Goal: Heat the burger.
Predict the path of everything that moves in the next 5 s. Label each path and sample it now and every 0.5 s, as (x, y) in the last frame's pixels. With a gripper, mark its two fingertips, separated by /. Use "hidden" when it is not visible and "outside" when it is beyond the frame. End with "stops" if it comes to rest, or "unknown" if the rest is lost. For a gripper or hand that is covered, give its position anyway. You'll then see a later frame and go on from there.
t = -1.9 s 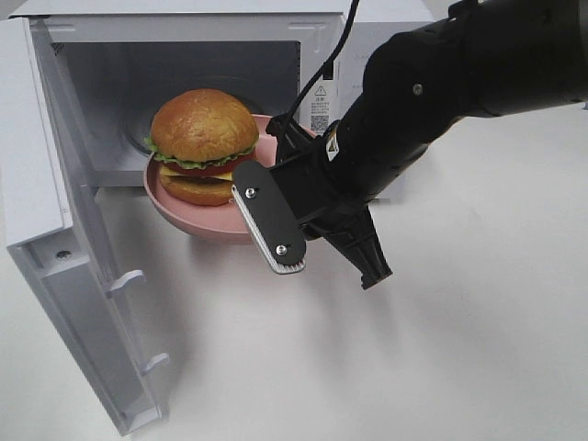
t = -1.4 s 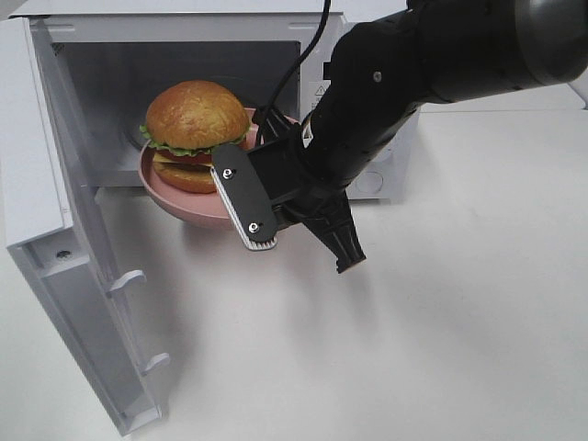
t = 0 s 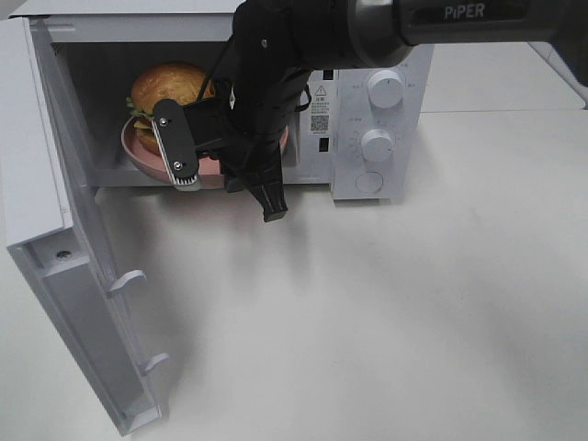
pink plate: (204, 142) (200, 130) (197, 120) (199, 123) (203, 121) (207, 120) stops
burger: (174, 108) (171, 98) (170, 90) (173, 92) (178, 91) (183, 91) stops
right gripper: (231, 146)/(232, 164) (223, 136)/(225, 153) (217, 129)/(219, 145) (219, 130)/(221, 148) (223, 121)/(222, 155) (226, 113)/(223, 162) (231, 102)/(226, 170) (248, 94)/(243, 179) (273, 86)/(258, 173) (320, 96)/(282, 176) (375, 109)/(323, 178)

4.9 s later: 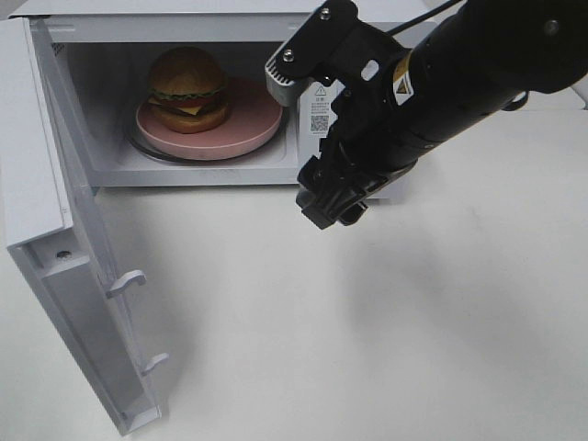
right gripper: (360, 109)/(308, 176) (434, 108)/(384, 184) outside outside outside outside outside outside outside outside outside

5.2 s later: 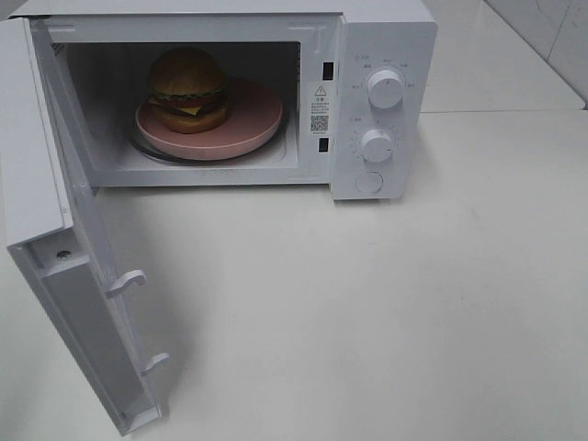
white microwave door: (66, 216) (66, 216) (66, 216) (74, 212) (105, 197) (143, 176) (176, 148) (186, 123) (186, 116) stops
left gripper: outside outside outside outside (66, 170)/(69, 178) (92, 143)/(95, 151) (149, 114)/(152, 122) (200, 101)/(203, 108) (236, 88)/(239, 95) (260, 83)/(263, 91) (277, 97)/(281, 104)

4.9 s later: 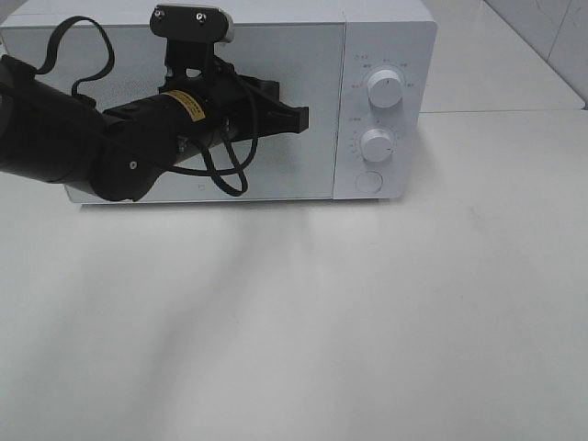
left gripper: (274, 85)/(277, 93) (288, 142)/(294, 150) (302, 198)/(311, 206) (251, 223)/(261, 232) (93, 144)/(103, 151) outside outside outside outside outside outside

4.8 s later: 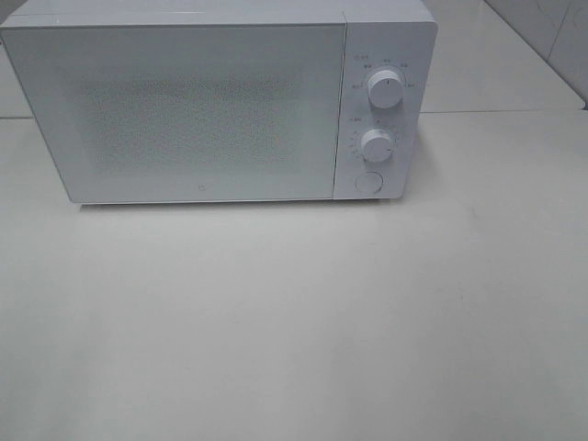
right gripper: outside outside outside outside outside outside (585, 116)/(542, 113) (539, 136)/(479, 134) (494, 156)/(416, 154) (456, 158)/(371, 157) (427, 140)/(348, 140)

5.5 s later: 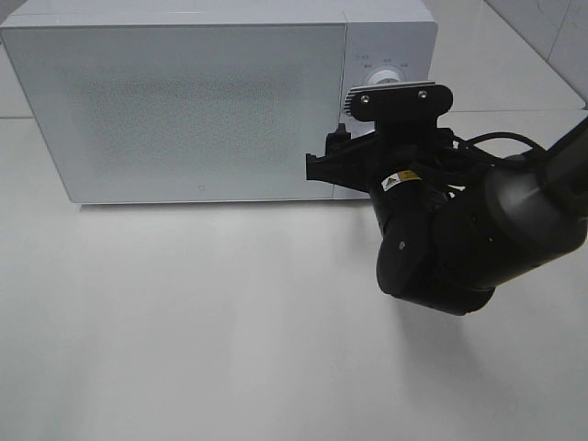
right gripper: (418, 131)/(342, 130) (411, 138)/(337, 137) (410, 143)/(336, 142) (408, 144)/(339, 144) (402, 143)/(346, 143) (392, 143)/(360, 143) (386, 149)/(366, 139) (379, 155)/(372, 134) (374, 159)/(377, 131) stops

